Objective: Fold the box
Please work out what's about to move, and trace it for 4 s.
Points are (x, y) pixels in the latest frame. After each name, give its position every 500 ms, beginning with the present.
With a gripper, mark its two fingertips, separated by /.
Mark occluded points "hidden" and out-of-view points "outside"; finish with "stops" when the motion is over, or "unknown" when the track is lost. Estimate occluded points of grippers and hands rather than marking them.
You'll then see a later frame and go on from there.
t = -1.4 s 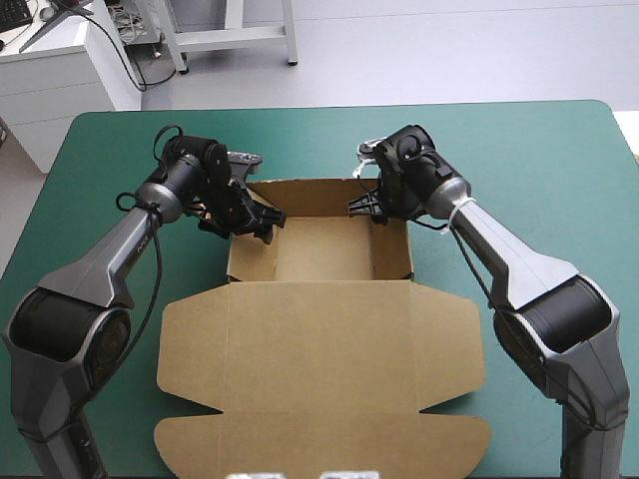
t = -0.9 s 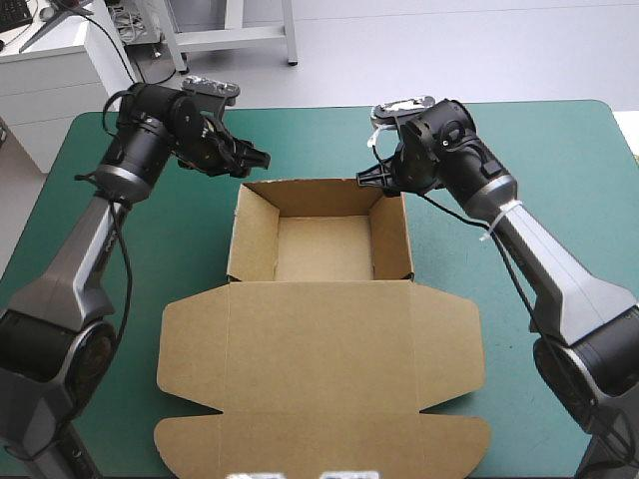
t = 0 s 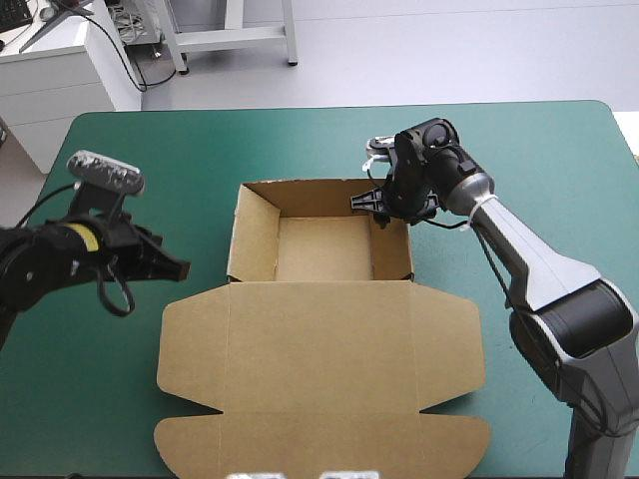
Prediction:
brown cardboard box: (321, 330) (322, 331) (358, 319) (468, 284) (517, 289) (539, 289) stops
left gripper: (128, 233)/(161, 241) (112, 344)/(142, 345) (115, 400)/(139, 399) (117, 406)/(140, 405) (117, 406)/(140, 405) (117, 406)/(140, 405) (119, 398)/(143, 396) stops
right gripper: (381, 227)/(414, 223) (392, 232)/(404, 230) (434, 220)/(442, 219) (549, 190)/(557, 190) outside outside (591, 307)/(637, 305) (549, 407)/(615, 397) (533, 398)/(602, 389)

